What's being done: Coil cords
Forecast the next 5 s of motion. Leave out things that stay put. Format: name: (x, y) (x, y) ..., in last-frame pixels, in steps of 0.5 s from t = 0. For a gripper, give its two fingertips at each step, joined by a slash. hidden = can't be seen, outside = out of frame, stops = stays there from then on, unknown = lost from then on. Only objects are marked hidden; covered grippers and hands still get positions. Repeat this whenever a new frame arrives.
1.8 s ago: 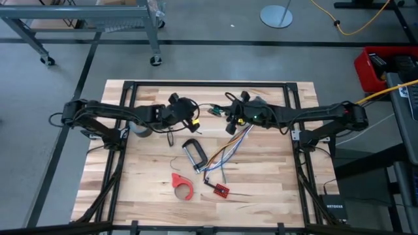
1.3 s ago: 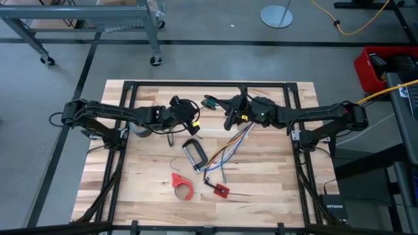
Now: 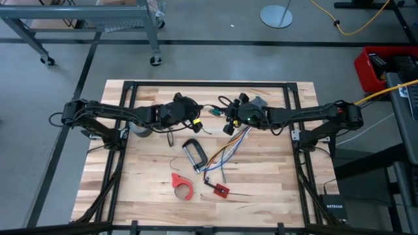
black spool with green cord: (215, 112) (209, 104) (205, 97) (203, 100) (203, 103) (209, 100) (216, 97) (218, 97) (218, 98) stops
robot's left gripper: (203, 106)/(203, 106) (209, 111)/(209, 111) (212, 115)/(212, 115) (205, 112)/(205, 112) (200, 107)/(200, 107) (198, 106)/(201, 110) (202, 108)/(204, 111) (220, 119)/(221, 125) (226, 123)/(226, 129) (227, 128)/(227, 134) (227, 128)/(227, 134)
robot's right gripper: (221, 109)/(221, 109) (214, 101)/(214, 101) (213, 94)/(213, 93) (212, 98)/(212, 98) (209, 103)/(209, 103) (212, 100)/(212, 99) (224, 94)/(224, 94) (225, 96)/(225, 96) (223, 98)/(223, 98) stops

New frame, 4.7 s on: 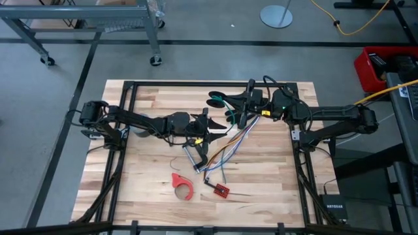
black spool with green cord: (216, 100) (213, 99) (213, 101) (215, 106) (215, 109) (210, 105) (205, 101) (202, 97) stops
robot's left gripper: (227, 128)/(227, 134) (226, 128)/(227, 134) (226, 130)/(226, 130) (217, 123)/(217, 123) (198, 111)/(198, 111) (200, 107)/(200, 107) (205, 109)/(205, 109) (211, 114)/(211, 114) (204, 111)/(204, 111) (210, 114)/(210, 114) (211, 116)/(211, 116)
robot's right gripper: (223, 97)/(223, 97) (220, 97)/(220, 97) (219, 98)/(219, 98) (221, 105)/(221, 105) (223, 109)/(223, 109) (221, 106)/(221, 106) (212, 99)/(212, 99) (209, 93)/(210, 93) stops

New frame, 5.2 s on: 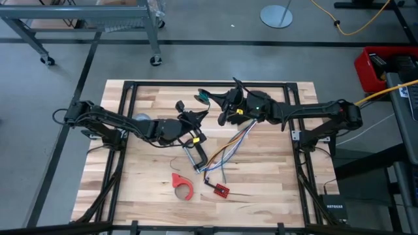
black spool with green cord: (202, 97) (206, 101) (205, 102) (209, 108) (213, 112) (214, 113) (216, 116) (215, 115) (212, 107) (207, 102) (204, 101)
robot's left gripper: (207, 113)/(207, 113) (208, 113)/(208, 113) (209, 112)/(209, 112) (207, 113)/(207, 113) (206, 113)/(206, 113) (206, 113)/(207, 115) (204, 114)/(205, 117) (203, 116)/(204, 119) (213, 131)/(214, 134) (217, 118)/(219, 121) (218, 114)/(219, 117)
robot's right gripper: (210, 95)/(210, 95) (214, 100)/(214, 100) (212, 100)/(212, 100) (216, 107)/(216, 107) (220, 112)/(220, 112) (220, 113)/(220, 113) (222, 116)/(222, 116) (223, 116)/(223, 116) (220, 105)/(220, 104) (213, 102)/(213, 102) (206, 100)/(206, 100)

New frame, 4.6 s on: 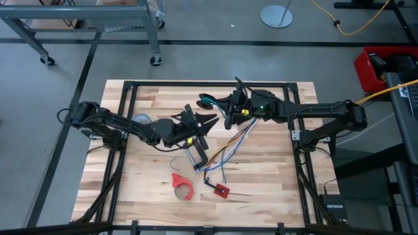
black spool with green cord: (206, 102) (203, 101) (200, 99) (200, 100) (207, 104) (210, 108) (213, 113) (215, 118) (214, 117) (211, 111) (208, 104)
robot's left gripper: (217, 115)/(218, 118) (218, 115)/(219, 118) (218, 116)/(219, 116) (218, 120)/(218, 120) (213, 118)/(213, 118) (208, 120)/(208, 120) (207, 121)/(207, 121) (199, 114)/(199, 114) (183, 104)/(185, 106) (195, 120)/(198, 124) (203, 124)/(205, 128)
robot's right gripper: (212, 101)/(212, 101) (205, 100)/(205, 100) (205, 99)/(205, 99) (205, 99)/(206, 99) (212, 102)/(212, 102) (218, 113)/(218, 113) (222, 117)/(222, 117) (222, 117)/(222, 117) (222, 117)/(222, 117) (216, 110)/(216, 110) (213, 102)/(213, 102)

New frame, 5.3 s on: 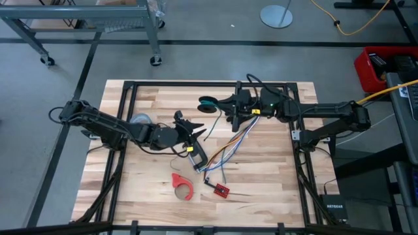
black spool with green cord: (208, 104) (208, 103) (208, 102) (208, 101) (208, 112) (214, 119) (208, 116) (206, 112) (204, 108) (203, 109) (204, 113)
robot's left gripper: (204, 125)/(206, 129) (206, 130)/(208, 134) (208, 132)/(209, 136) (208, 132)/(209, 135) (200, 130)/(200, 130) (189, 118)/(189, 118) (197, 118)/(197, 118) (204, 122)/(204, 122) (215, 131)/(215, 131) (217, 134)/(217, 134) (210, 132)/(210, 132)
robot's right gripper: (213, 103)/(213, 103) (213, 102)/(213, 102) (213, 101)/(213, 101) (213, 100)/(213, 100) (214, 111)/(214, 111) (220, 117)/(220, 117) (214, 114)/(214, 114) (213, 109)/(213, 108) (211, 106)/(211, 106) (210, 102)/(210, 102) (207, 106)/(207, 106)

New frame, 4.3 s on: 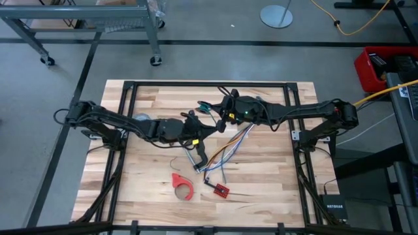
black spool with green cord: (203, 107) (204, 112) (205, 116) (206, 121) (208, 129) (210, 136) (211, 136) (211, 135) (210, 134) (210, 134) (202, 128)
robot's left gripper: (217, 131)/(217, 131) (213, 133)/(213, 133) (202, 130)/(202, 130) (198, 126)/(198, 126) (199, 130)/(199, 130) (200, 138)/(200, 138) (201, 139)/(201, 139) (203, 135)/(203, 136) (204, 132)/(204, 134) (204, 133)/(204, 133) (197, 128)/(197, 128)
robot's right gripper: (210, 105)/(210, 105) (208, 103)/(208, 103) (210, 108)/(210, 108) (212, 121)/(212, 121) (215, 132)/(215, 131) (215, 134)/(215, 133) (215, 133)/(215, 133) (214, 132)/(214, 132) (213, 132)/(213, 131) (214, 132)/(214, 132) (213, 131)/(212, 127)

